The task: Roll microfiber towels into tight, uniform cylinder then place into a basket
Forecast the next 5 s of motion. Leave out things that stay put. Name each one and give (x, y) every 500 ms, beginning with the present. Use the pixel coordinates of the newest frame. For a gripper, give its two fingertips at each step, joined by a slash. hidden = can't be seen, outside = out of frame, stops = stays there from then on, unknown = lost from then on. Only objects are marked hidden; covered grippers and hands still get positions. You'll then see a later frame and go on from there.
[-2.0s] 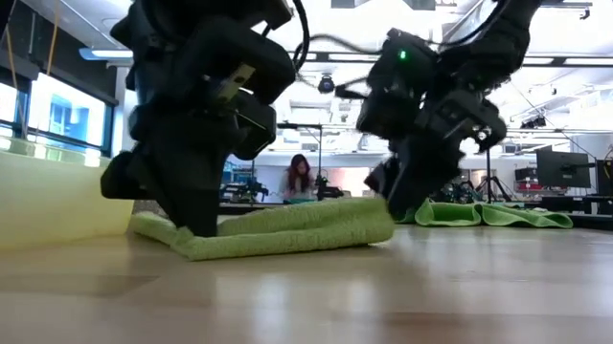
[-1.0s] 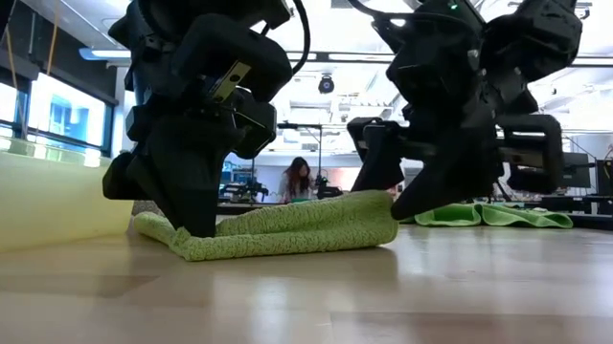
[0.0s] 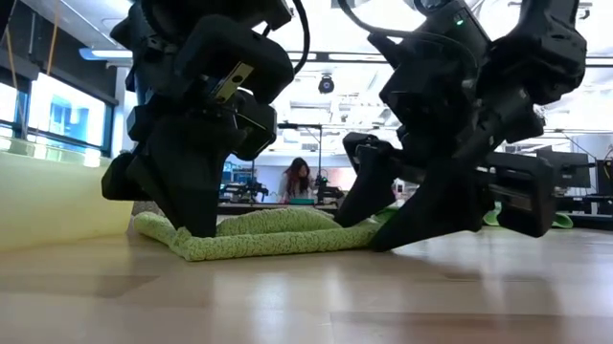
light green microfiber towel: (268, 233) (257, 236) (273, 226) (284, 223) (290, 220) (297, 218) (300, 218) (298, 220) stops
robot's left gripper: (191, 265)/(192, 264) (197, 264)/(199, 262) (218, 242)/(222, 235) (207, 214)/(208, 212) (207, 176)/(202, 176) (243, 164)/(237, 166) (253, 207)/(249, 221) (229, 235)/(229, 236) (210, 238)/(210, 238) (213, 233)/(213, 233) (215, 229)/(215, 229)
robot's right gripper: (374, 246)/(339, 227) (343, 244)/(325, 235) (332, 241)/(330, 241) (321, 223)/(321, 223) (342, 205)/(342, 205) (341, 213)/(342, 213) (339, 213)/(339, 213) (349, 220)/(349, 220) (420, 193)/(404, 203) (410, 219)/(386, 209) (392, 240)/(362, 221)

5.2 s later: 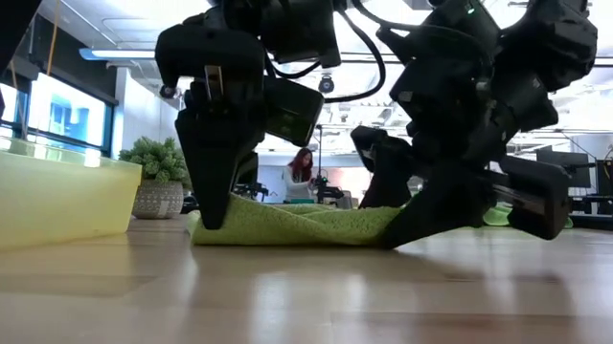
light green microfiber towel: (293, 225) (288, 223) (283, 221) (277, 220) (272, 222) (278, 223) (288, 222) (285, 221) (282, 221) (280, 222) (277, 226)
robot's left gripper: (209, 229)/(209, 229) (190, 204)/(189, 201) (187, 196)/(183, 193) (228, 188)/(226, 199) (213, 214)/(215, 226) (197, 242)/(197, 242) (217, 231)/(217, 230) (203, 246)/(203, 246) (198, 247)/(198, 247) (196, 247)/(196, 247) (193, 247)/(193, 247)
robot's right gripper: (377, 246)/(355, 232) (371, 235)/(370, 235) (349, 211)/(348, 211) (332, 209)/(332, 210) (334, 216)/(334, 216) (357, 222)/(353, 229) (443, 166)/(429, 174) (426, 134)/(406, 131) (408, 188)/(382, 181) (393, 198)/(354, 185) (385, 229)/(349, 213)

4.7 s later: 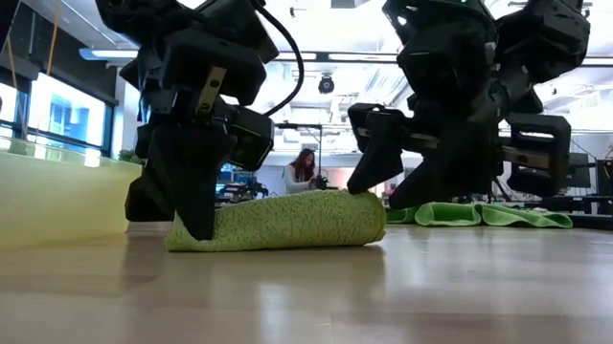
robot's left gripper: (195, 247)/(195, 247) (192, 247)/(192, 247) (188, 234)/(189, 233) (179, 237)/(183, 224) (209, 181)/(206, 167) (229, 169)/(224, 164) (229, 210)/(221, 219) (242, 179)/(232, 186) (217, 233)/(207, 251) (218, 230)/(212, 247) (217, 249)/(219, 252)
robot's right gripper: (392, 200)/(354, 187) (368, 240)/(337, 223) (343, 241)/(322, 227) (342, 240)/(341, 239) (351, 211)/(351, 212) (343, 217)/(343, 217) (343, 223)/(343, 223) (344, 223)/(344, 224) (343, 223)/(343, 224) (344, 223)/(344, 224) (407, 181)/(389, 195)

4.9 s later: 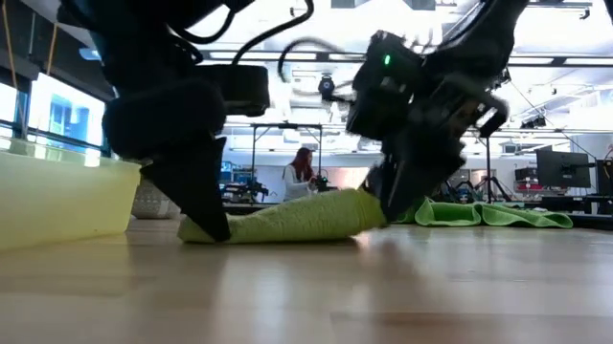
light green microfiber towel: (285, 220) (305, 220) (301, 226) (304, 222) (306, 218) (311, 218) (317, 220) (318, 219) (313, 219) (307, 220) (302, 218)
robot's left gripper: (213, 247)/(214, 253) (231, 251)/(234, 250) (238, 253)/(241, 251) (235, 220)/(237, 216) (220, 196)/(212, 186) (264, 176)/(256, 183) (264, 232)/(263, 243) (262, 244)/(267, 242) (265, 244)/(272, 238) (266, 245)/(275, 237) (229, 221)/(234, 214)
robot's right gripper: (394, 208)/(381, 220) (391, 167)/(368, 164) (369, 223)/(348, 214) (360, 242)/(344, 234) (363, 238)/(361, 239) (365, 230)/(364, 232) (367, 233)/(366, 236) (419, 184)/(405, 191) (388, 202)/(375, 194) (370, 236)/(355, 223) (364, 236)/(358, 233)

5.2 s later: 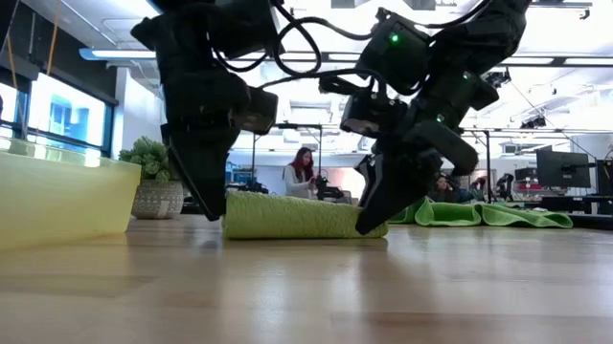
light green microfiber towel: (302, 217) (316, 215) (324, 215) (329, 215) (335, 216) (340, 216) (343, 215) stops
robot's left gripper: (213, 219)/(217, 216) (221, 186)/(219, 183) (285, 170)/(287, 172) (283, 206)/(287, 212) (281, 231)/(281, 231) (286, 231)/(287, 230) (286, 231)/(286, 230) (288, 230)/(288, 230) (287, 230)/(288, 230) (283, 232)/(284, 232) (282, 233)/(283, 232)
robot's right gripper: (365, 236)/(362, 235) (376, 231)/(375, 234) (387, 230)/(386, 234) (386, 230)/(386, 234) (386, 213)/(385, 215) (400, 155)/(398, 155) (396, 138)/(394, 138) (393, 183)/(379, 182) (431, 203)/(410, 209) (422, 158)/(408, 161) (396, 227)/(384, 216)

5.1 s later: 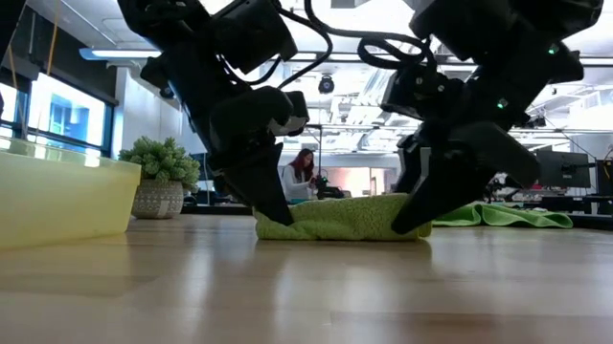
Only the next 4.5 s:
light green microfiber towel: (345, 219) (346, 220) (357, 217) (362, 219) (376, 220) (396, 211) (400, 215) (402, 220) (407, 231) (416, 228)
robot's left gripper: (283, 233)/(283, 232) (286, 224)/(288, 222) (304, 165)/(295, 162) (298, 212)/(289, 223) (303, 244)/(299, 247) (317, 253)/(322, 240) (320, 253)/(328, 239) (323, 252)/(331, 238) (335, 247)/(344, 230) (345, 209)/(345, 183)
robot's right gripper: (398, 228)/(388, 219) (415, 238)/(415, 238) (428, 243)/(428, 243) (426, 242)/(426, 243) (452, 234)/(445, 239) (468, 147)/(446, 148) (503, 165)/(480, 164) (453, 193)/(429, 187) (480, 247)/(454, 237) (463, 247)/(458, 244)

